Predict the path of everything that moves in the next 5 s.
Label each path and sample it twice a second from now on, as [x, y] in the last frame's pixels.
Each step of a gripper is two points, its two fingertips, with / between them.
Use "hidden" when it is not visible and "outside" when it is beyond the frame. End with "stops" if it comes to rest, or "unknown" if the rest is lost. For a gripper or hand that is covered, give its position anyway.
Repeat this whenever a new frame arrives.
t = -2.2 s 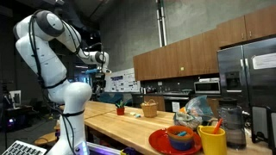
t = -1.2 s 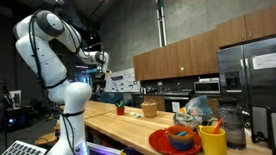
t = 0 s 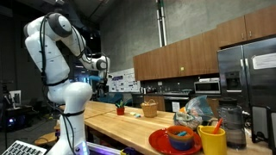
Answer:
gripper: [105, 98]/[98, 96] [109, 98]/[102, 97] [110, 98]/[103, 97] [111, 98]/[104, 97] [113, 101]/[105, 100] [115, 106]/[107, 106] [117, 108]/[109, 107] [118, 107]/[110, 107] [118, 106]/[111, 105] [118, 108]/[111, 108] [116, 110]/[112, 109]

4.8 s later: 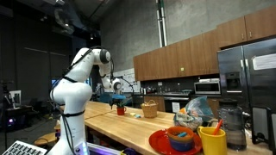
red mug: [121, 111] [116, 111] [109, 111] [108, 111] [109, 111] [112, 110] [114, 109] [116, 108] stops
green marker: [120, 107] [115, 107] [109, 107] [110, 107] [112, 108] [115, 108] [117, 110] [119, 112] [118, 116] stops
white marker with dark cap: [122, 107] [117, 107] [111, 107] [111, 107] [113, 108] [116, 108] [119, 109] [121, 112] [124, 114] [125, 115] [126, 116]
black and orange pen: [121, 107] [116, 107] [110, 107] [111, 107] [112, 108] [115, 108] [118, 110] [120, 112] [120, 114] stops
gripper: [117, 109]/[112, 109] [113, 109]/[112, 109] [106, 107]/[105, 107] [106, 107]/[105, 106] [109, 106]/[108, 105] [112, 105]/[112, 104] [115, 104]/[114, 104] [117, 105]/[117, 104] [118, 105]/[118, 104] [118, 104]/[118, 104] [117, 102]/[117, 101]

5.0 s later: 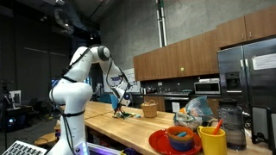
red mug: [116, 107] [116, 106] [119, 106] [123, 106] [124, 106] [124, 106] [118, 114] [116, 115] [116, 115] [116, 114] [118, 114]
green marker: [116, 117] [116, 117] [116, 117] [116, 117] [116, 117] [116, 117] [112, 117] [109, 117] stops
white marker with dark cap: [126, 116] [126, 116] [126, 116] [126, 116] [126, 116] [126, 116] [144, 122] [160, 127] stops
black and orange pen: [120, 116] [120, 116] [120, 116] [120, 116] [120, 116] [120, 116] [108, 119] [100, 119] stops
gripper: [117, 102]/[117, 101] [116, 100]/[116, 99] [119, 103]/[118, 103] [122, 103]/[121, 102] [126, 103]/[125, 102] [126, 100]/[125, 100] [118, 106]/[117, 106] [116, 110]/[114, 110] [115, 110]/[111, 110] [114, 112]/[111, 111] [114, 111]/[113, 111]

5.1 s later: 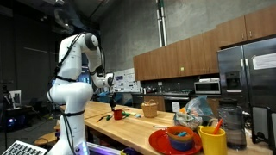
red mug: [118, 114] [120, 114] [122, 114] [123, 114] [123, 114] [122, 114] [123, 112] [124, 110] [124, 111] [124, 117] [125, 119]
gripper: [114, 111]/[113, 111] [115, 111]/[115, 111] [117, 110]/[114, 109] [119, 109]/[113, 106] [120, 111]/[115, 109] [120, 113]/[117, 112] [121, 110]/[120, 110] [122, 107]/[121, 107] [122, 109]/[122, 109] [123, 114]/[123, 114] [125, 112]/[123, 112]

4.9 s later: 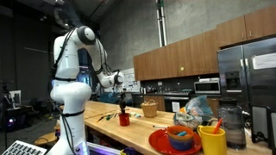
small tan block: [144, 104] [144, 104] [144, 104] [144, 104] [144, 104] [144, 104] [144, 104] [144, 104] [144, 104] [143, 102] [137, 101]
gripper: [124, 113]/[123, 113] [127, 106]/[125, 105] [127, 106]/[124, 105] [129, 105]/[126, 104] [141, 101]/[137, 100] [147, 102]/[143, 101] [148, 103]/[145, 102] [146, 105]/[143, 104] [146, 107]/[145, 106] [146, 105]/[145, 104] [140, 100]/[139, 99]

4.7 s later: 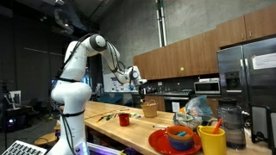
small tan block: [142, 101] [133, 100] [133, 106] [134, 112] [134, 115] stops
gripper: [144, 102]/[143, 101] [136, 102]/[134, 101] [131, 109]/[129, 108] [135, 107]/[133, 105] [143, 101]/[139, 99] [148, 99]/[141, 99] [149, 102]/[141, 103] [151, 105]/[143, 105] [151, 107]/[144, 107] [150, 107]/[146, 107] [151, 105]/[147, 105]

